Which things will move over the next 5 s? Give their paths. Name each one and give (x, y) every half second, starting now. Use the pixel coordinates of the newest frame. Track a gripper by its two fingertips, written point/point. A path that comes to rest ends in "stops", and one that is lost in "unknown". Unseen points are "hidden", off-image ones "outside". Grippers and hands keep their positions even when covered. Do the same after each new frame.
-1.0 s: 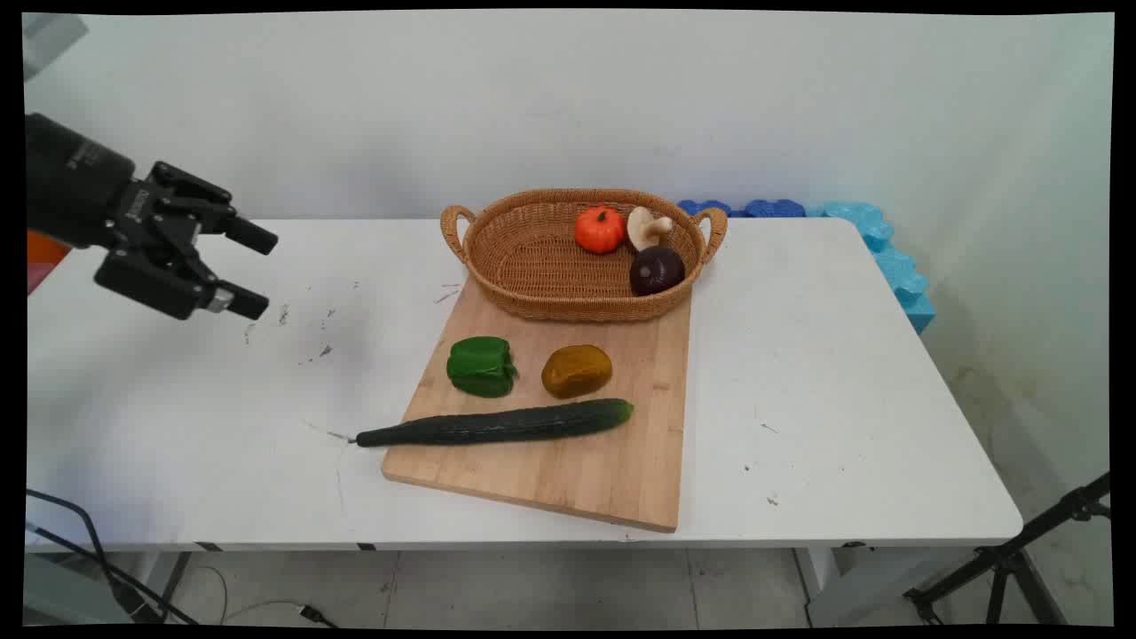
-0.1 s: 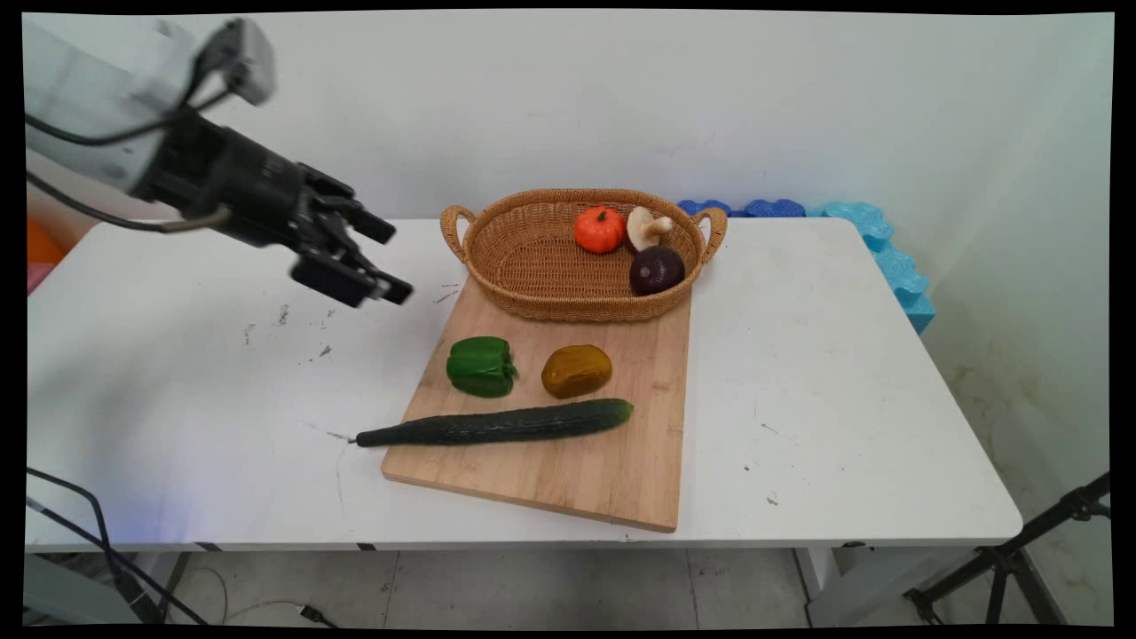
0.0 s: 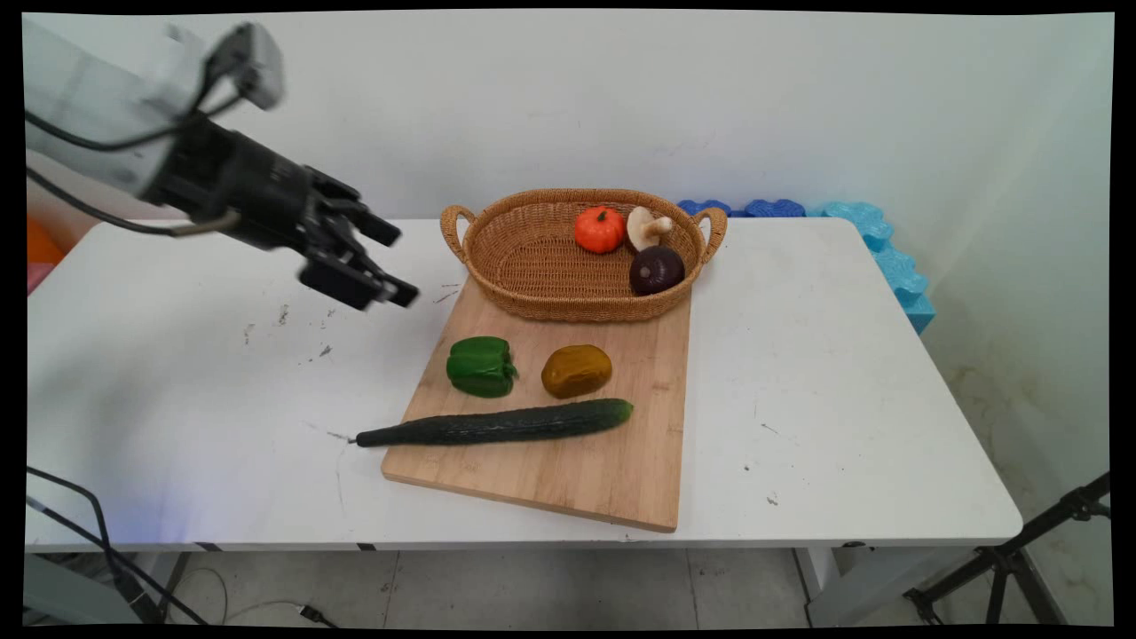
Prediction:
long green cucumber: (501, 424) (501, 424) (501, 424) (501, 424) (501, 427) (502, 432) (502, 436) (504, 408) (505, 342) (512, 261) (516, 218)
black robot gripper: (415, 296)/(398, 236) (475, 355)/(456, 295) (495, 412)/(477, 348) (497, 433)/(488, 369) (499, 442)/(496, 388) (501, 444)/(502, 405) (504, 447)/(509, 422) (504, 417)/(509, 393) (503, 350)/(510, 327) (511, 264)/(514, 244) (528, 216)/(522, 204)

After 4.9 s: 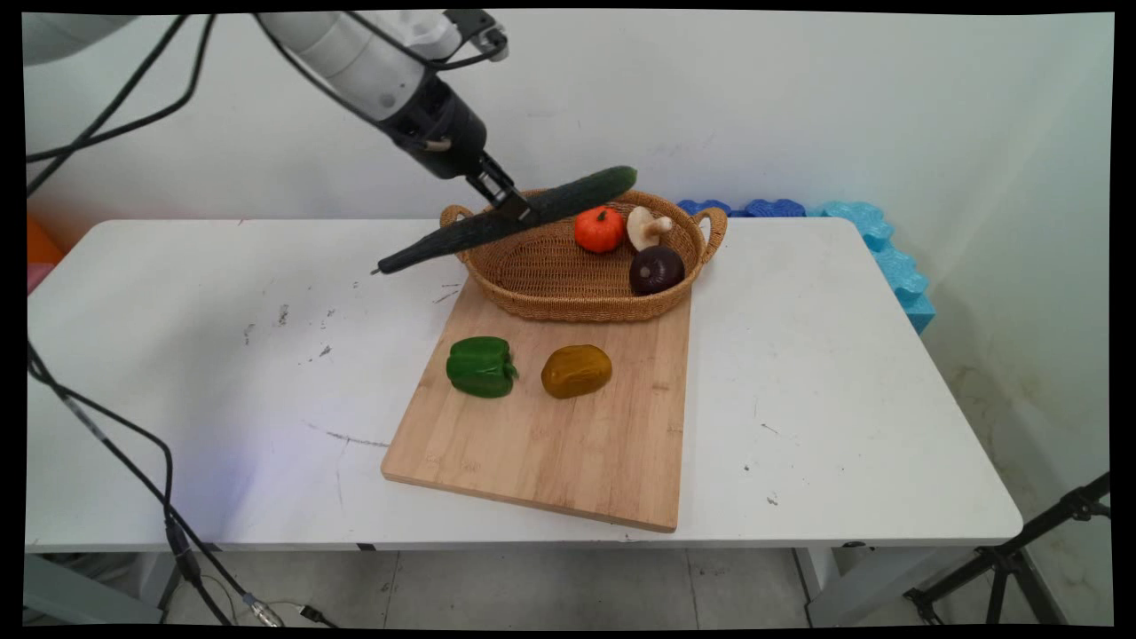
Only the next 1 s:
long green cucumber: (515, 217) (527, 228) (540, 240)
black robot gripper: (525, 215)/(520, 202) (542, 225)/(538, 212) (559, 235)/(555, 221)

